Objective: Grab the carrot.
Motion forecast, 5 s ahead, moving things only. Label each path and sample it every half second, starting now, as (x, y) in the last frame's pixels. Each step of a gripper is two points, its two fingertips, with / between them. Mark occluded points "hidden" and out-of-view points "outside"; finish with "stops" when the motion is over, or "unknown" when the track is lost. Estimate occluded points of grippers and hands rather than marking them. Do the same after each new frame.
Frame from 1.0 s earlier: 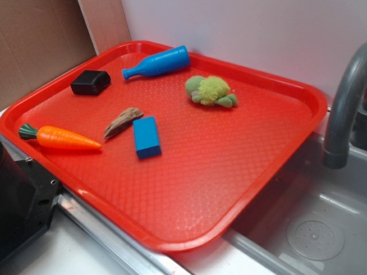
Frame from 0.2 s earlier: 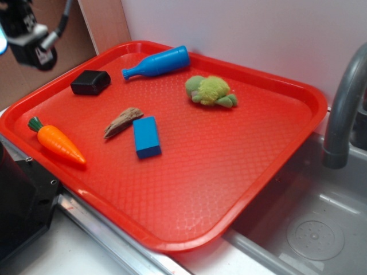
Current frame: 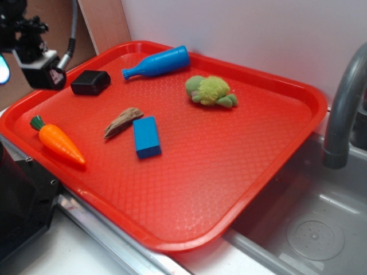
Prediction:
orange toy carrot: (58, 141) (60, 141) (67, 139) (69, 139) (54, 143) (62, 133) (65, 129) (61, 131) (57, 133) (59, 132) (63, 126)
robot's right gripper: (7, 67)/(52, 69) (32, 115)/(76, 101) (50, 131)/(91, 120) (56, 115)/(88, 112) (44, 58)/(62, 55) (40, 99)/(81, 90) (52, 128)/(95, 117) (51, 90)/(83, 88) (32, 107)/(74, 101) (35, 126)/(77, 119) (52, 132)/(91, 126)

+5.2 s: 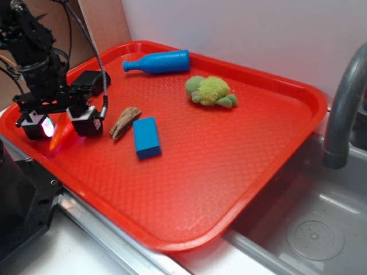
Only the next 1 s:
orange toy carrot: (65, 124) (64, 115) (53, 69)
robot's right gripper: (56, 133)/(94, 127) (68, 128)/(92, 126) (56, 93)/(77, 95)

